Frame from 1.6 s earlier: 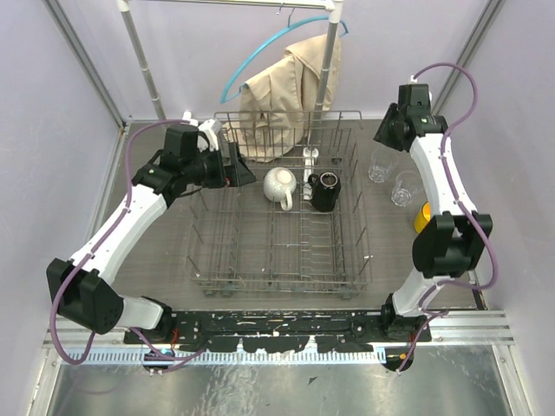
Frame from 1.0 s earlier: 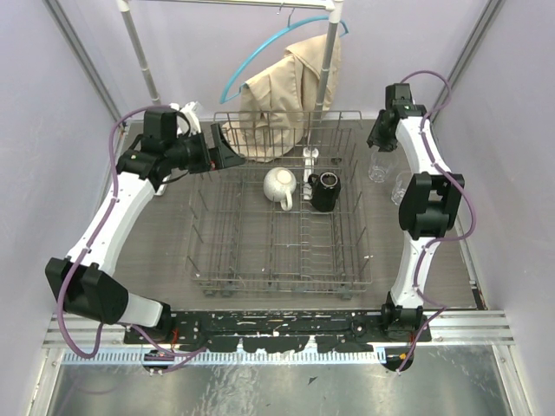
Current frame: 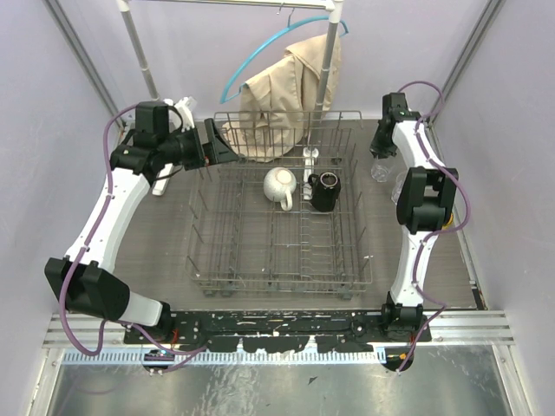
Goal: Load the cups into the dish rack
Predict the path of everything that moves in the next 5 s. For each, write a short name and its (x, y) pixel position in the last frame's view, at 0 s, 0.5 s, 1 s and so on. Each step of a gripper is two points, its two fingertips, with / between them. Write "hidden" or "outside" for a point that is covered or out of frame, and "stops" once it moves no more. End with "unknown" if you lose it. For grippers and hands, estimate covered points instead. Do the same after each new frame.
clear glass: (383, 165) (398, 140) (387, 128) (321, 134) (280, 137) (267, 140) (260, 142) (253, 145) (249, 147) (245, 158) (236, 162)
robot's left gripper: (215, 162)/(237, 156) (231, 158)/(246, 149) (246, 163)/(253, 150) (249, 161)/(249, 141) (249, 160)/(247, 137) (249, 158)/(246, 135) (247, 155)/(243, 133) (243, 154)/(238, 132) (241, 153)/(238, 135) (237, 166)/(239, 151) (219, 166)/(231, 152)
robot's right gripper: (377, 157)/(378, 157) (396, 130)/(397, 130) (392, 110)/(393, 110) (322, 123)/(323, 123) (284, 127)/(284, 127) (264, 133)/(264, 134) (255, 138)/(255, 138) (255, 137)/(255, 137) (254, 136)/(255, 137) (265, 146)/(273, 155) (301, 154)/(320, 163)

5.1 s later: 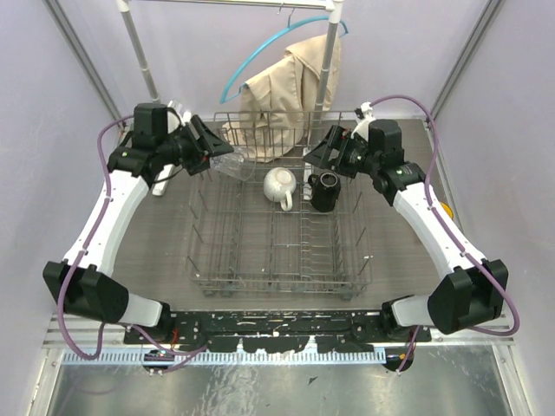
clear glass: (232, 162) (228, 168) (225, 166) (231, 166) (232, 170) (234, 176) (235, 182) stops
robot's left gripper: (217, 162)/(231, 150) (214, 163)/(236, 156) (211, 157)/(233, 154) (217, 157)/(239, 155) (220, 162)/(241, 161) (223, 166)/(244, 165) (224, 175)/(244, 174) (225, 176)/(245, 176) (225, 176)/(245, 176) (224, 177)/(250, 177) (216, 171)/(245, 169)
robot's right gripper: (305, 158)/(326, 165) (316, 161)/(338, 165) (316, 162)/(338, 165) (317, 162)/(339, 166) (317, 162)/(339, 167) (317, 163)/(339, 167) (316, 164)/(338, 168) (316, 164)/(338, 169) (316, 165)/(338, 169) (316, 166)/(338, 171) (321, 166)/(345, 172)

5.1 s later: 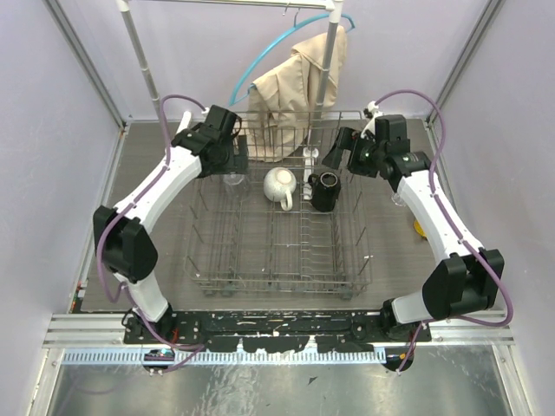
clear glass: (407, 188) (407, 188) (407, 188) (407, 188) (407, 178) (404, 162) (377, 133) (308, 149) (280, 156) (265, 161) (255, 161)
robot's left gripper: (213, 172)/(242, 171) (203, 188)/(233, 183) (214, 193)/(241, 187) (214, 190)/(240, 183) (213, 189)/(240, 181) (226, 186)/(250, 176) (243, 186)/(260, 169) (252, 182)/(254, 156) (255, 171)/(252, 144) (255, 175)/(250, 147) (253, 175)/(247, 146)
robot's right gripper: (325, 162)/(350, 168) (364, 149)/(388, 158) (392, 161)/(414, 171) (388, 174)/(409, 182) (394, 183)/(396, 184) (401, 151)/(404, 152) (364, 124)/(366, 125) (303, 145)/(304, 145) (275, 158)/(275, 157) (262, 163)/(263, 163) (253, 162)/(254, 162)

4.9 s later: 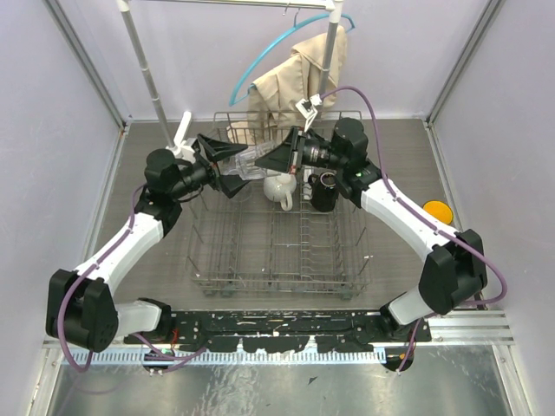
clear glass: (257, 161) (252, 161) (249, 161) (238, 176) (223, 184) (218, 194) (224, 195) (228, 193) (232, 196) (232, 203) (232, 207)
robot's left gripper: (253, 174)/(247, 146) (253, 175)/(247, 149) (250, 173)/(245, 152) (230, 185)/(236, 167) (209, 188)/(229, 176) (205, 194)/(228, 187) (213, 195)/(236, 191) (217, 190)/(239, 186) (220, 191)/(242, 189) (221, 199)/(243, 197) (223, 203)/(245, 203)
robot's right gripper: (255, 163)/(256, 162) (250, 163)/(251, 163) (249, 165)/(253, 163) (286, 156)/(298, 154) (311, 135)/(329, 132) (317, 145)/(336, 143) (317, 148)/(336, 147) stops

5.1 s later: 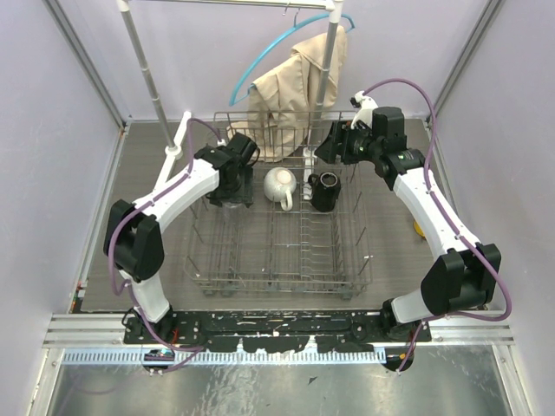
yellow mug: (433, 219) (433, 219) (433, 219) (433, 219) (433, 219) (433, 219) (433, 219) (433, 219) (436, 213) (427, 196) (418, 147)
robot's left gripper: (223, 204)/(245, 204) (223, 205)/(245, 205) (222, 205)/(244, 205) (216, 204)/(244, 205) (203, 190)/(233, 186) (200, 184)/(230, 180) (221, 180)/(246, 174) (229, 177)/(249, 171) (237, 181)/(254, 174) (248, 180)/(258, 170) (262, 180)/(268, 175)
robot's right gripper: (316, 152)/(335, 150) (316, 152)/(334, 150) (315, 153)/(333, 152) (316, 155)/(335, 154) (351, 159)/(374, 164) (407, 173)/(424, 183) (416, 197)/(433, 206) (417, 205)/(431, 212) (421, 207)/(424, 209) (411, 190)/(414, 191) (408, 132)/(411, 135)

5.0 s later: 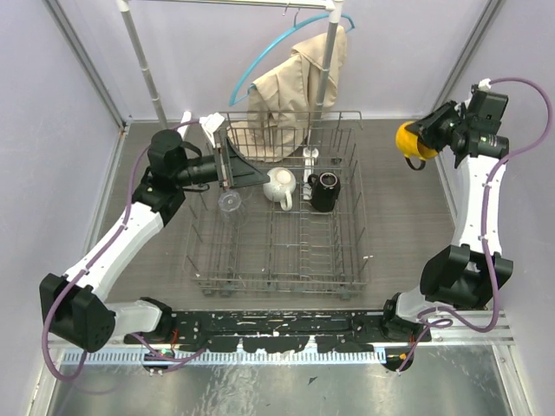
yellow mug: (417, 142) (363, 111) (322, 115) (308, 114) (298, 117) stops
robot's left gripper: (264, 180)/(270, 177) (276, 170)/(280, 171) (292, 155)/(293, 158) (297, 149)/(297, 154) (306, 150)/(304, 154) (310, 143)/(306, 142) (309, 141)/(308, 140) (307, 139)/(305, 137) stops
robot's right gripper: (406, 128)/(408, 130) (362, 95)/(362, 98) (321, 99)/(320, 102) (310, 99)/(309, 102) (301, 102)/(300, 105) stops

